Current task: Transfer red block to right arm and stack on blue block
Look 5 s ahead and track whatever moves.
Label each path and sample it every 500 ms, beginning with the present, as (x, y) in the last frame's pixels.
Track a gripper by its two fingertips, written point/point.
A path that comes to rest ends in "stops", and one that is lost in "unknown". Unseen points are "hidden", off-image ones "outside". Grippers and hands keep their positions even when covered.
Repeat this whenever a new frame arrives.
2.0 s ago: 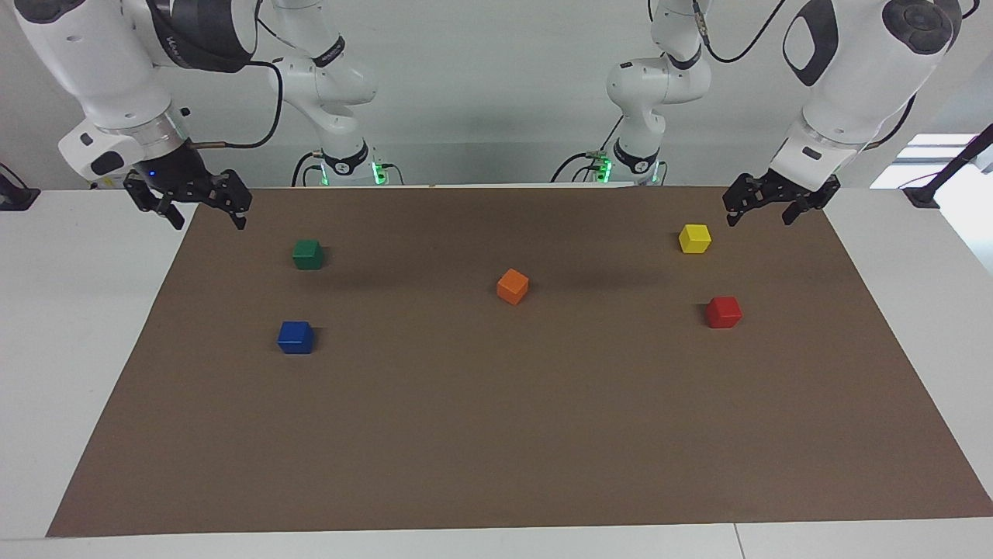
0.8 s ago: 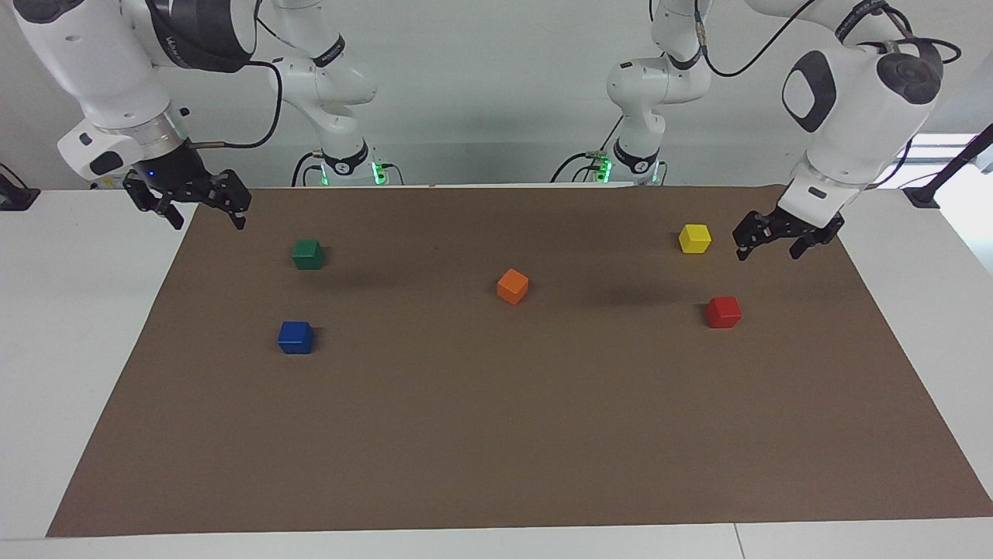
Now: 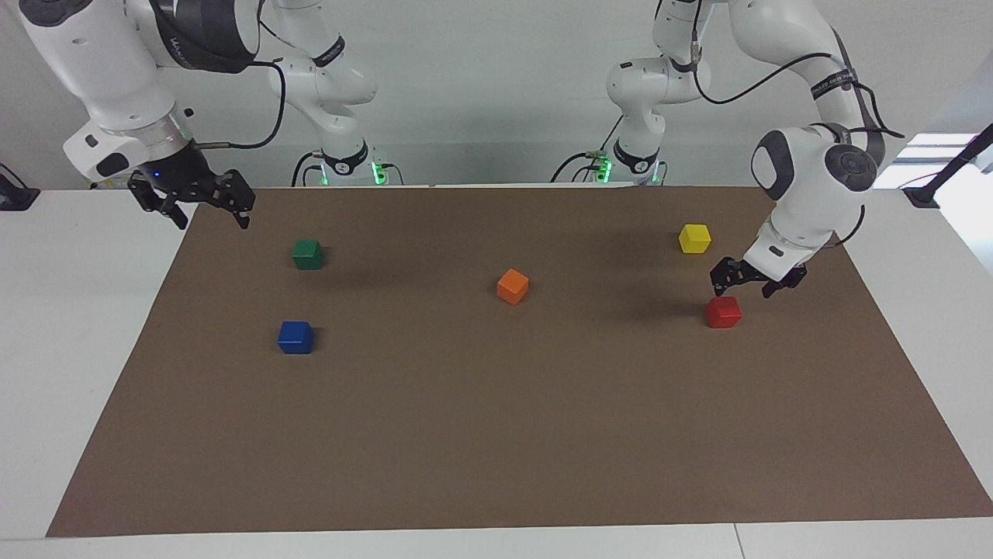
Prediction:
red block: (723, 312) (723, 312) (723, 312) (723, 312) (724, 311) (720, 279) (662, 240) (601, 216) (518, 207) (468, 211) (443, 207)
robot's left gripper: (721, 301)/(764, 301) (718, 308)/(759, 304) (712, 315)/(752, 311) (703, 322)/(742, 318) (713, 317)/(735, 314) (712, 293)/(729, 285) (656, 259)/(663, 244) (598, 237)/(598, 219) (514, 227)/(512, 206) (461, 232)/(456, 208) (429, 227)/(424, 205)
robot's right gripper: (188, 224)/(245, 224) (193, 223)/(249, 223) (196, 221)/(251, 221) (199, 221)/(254, 220) (205, 221)/(259, 220) (232, 225)/(282, 219) (281, 256)/(309, 225) (339, 257)/(339, 221) (362, 250)/(342, 215) (381, 241)/(360, 207) (404, 239)/(384, 205)

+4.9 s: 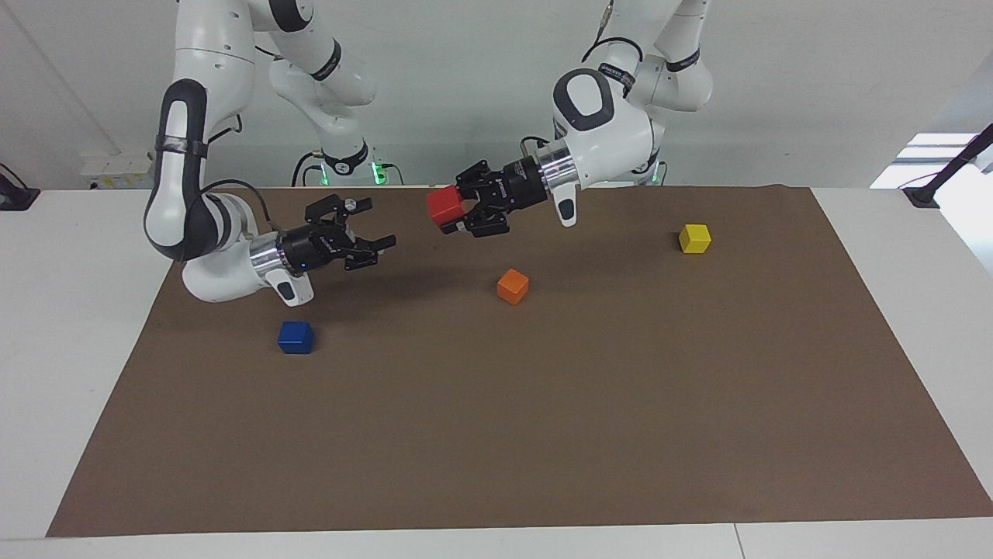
red block: (445, 206) (424, 208) (413, 211) (410, 211) (411, 214) (413, 220) (422, 226) (429, 230) (427, 238) (410, 256) (373, 267)
robot's left gripper: (431, 227)/(426, 205) (422, 229)/(416, 207) (408, 232)/(403, 210) (406, 233)/(401, 211) (407, 235)/(402, 213) (410, 238)/(404, 213) (430, 247)/(420, 207) (500, 270)/(485, 227) (582, 268)/(576, 229) (628, 259)/(633, 230) (673, 259)/(701, 243)
robot's right gripper: (403, 239)/(382, 205) (417, 237)/(398, 203) (426, 239)/(406, 205) (429, 238)/(414, 212) (428, 235)/(417, 214) (430, 239)/(418, 218) (431, 247)/(420, 226) (430, 248)/(420, 228) (429, 255)/(420, 235) (407, 279)/(406, 260) (346, 291)/(359, 276)

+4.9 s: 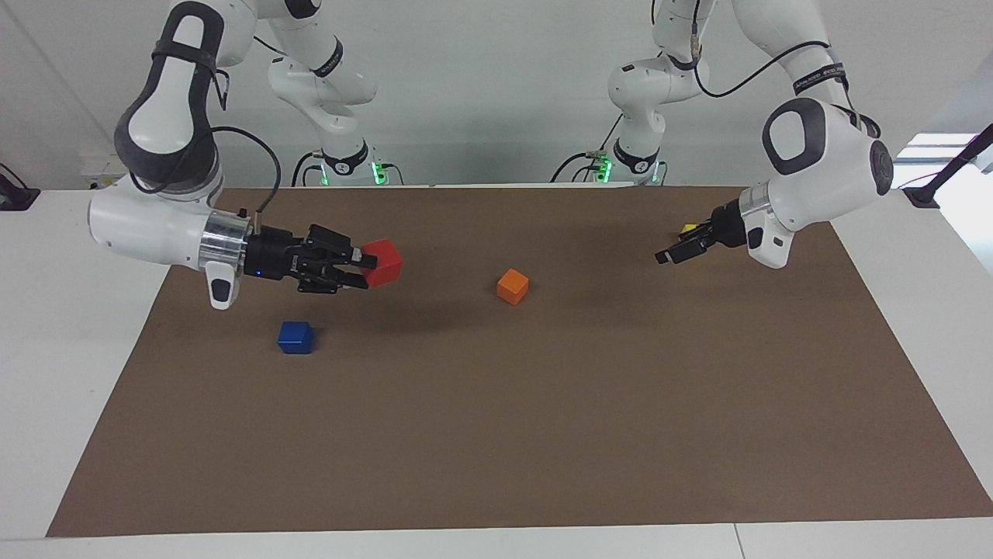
red block: (382, 262) (344, 283) (307, 284) (262, 291) (265, 319) (269, 346) (277, 343) (283, 333) stops
robot's left gripper: (664, 259)/(689, 242) (699, 249)/(737, 241) (719, 245)/(763, 242) (740, 209)/(788, 206) (723, 209)/(772, 204) (731, 221)/(779, 214) (734, 220)/(782, 213) (732, 205)/(781, 199) stops
robot's right gripper: (362, 285)/(370, 268) (303, 306)/(325, 299) (272, 289)/(298, 286) (227, 318)/(258, 316) (218, 359)/(251, 357) (248, 351)/(281, 351) (264, 345)/(295, 345) (264, 336)/(294, 337) (252, 332)/(282, 334) (257, 331)/(286, 333) (266, 330)/(294, 332)

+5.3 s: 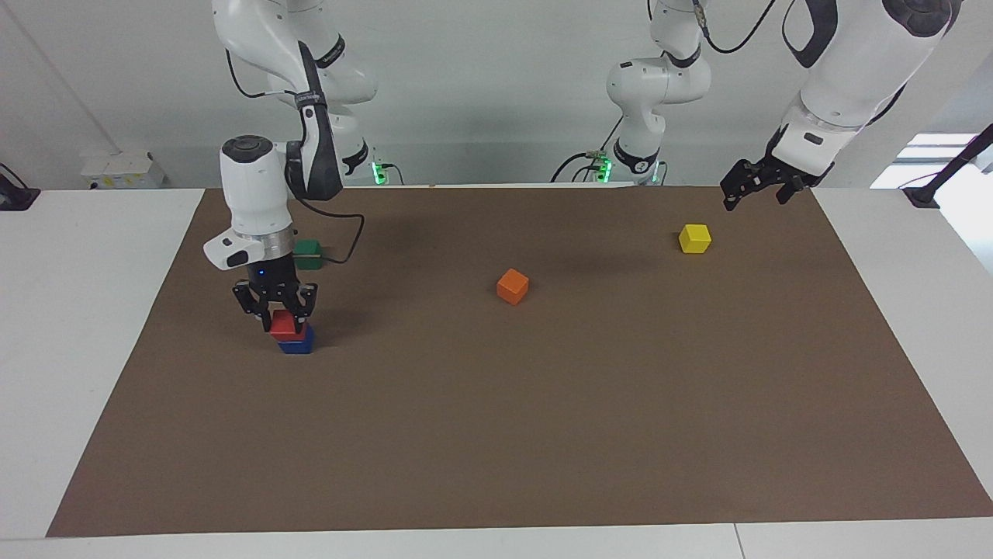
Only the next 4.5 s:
robot's right gripper: (268, 329)/(296, 331) (268, 329)/(296, 330) (268, 329)/(296, 330) (267, 329)/(295, 331) (267, 329)/(295, 331) (259, 325)/(302, 328) (253, 320)/(299, 324) (248, 291)/(298, 296) (224, 245)/(280, 245) (191, 234)/(249, 233)

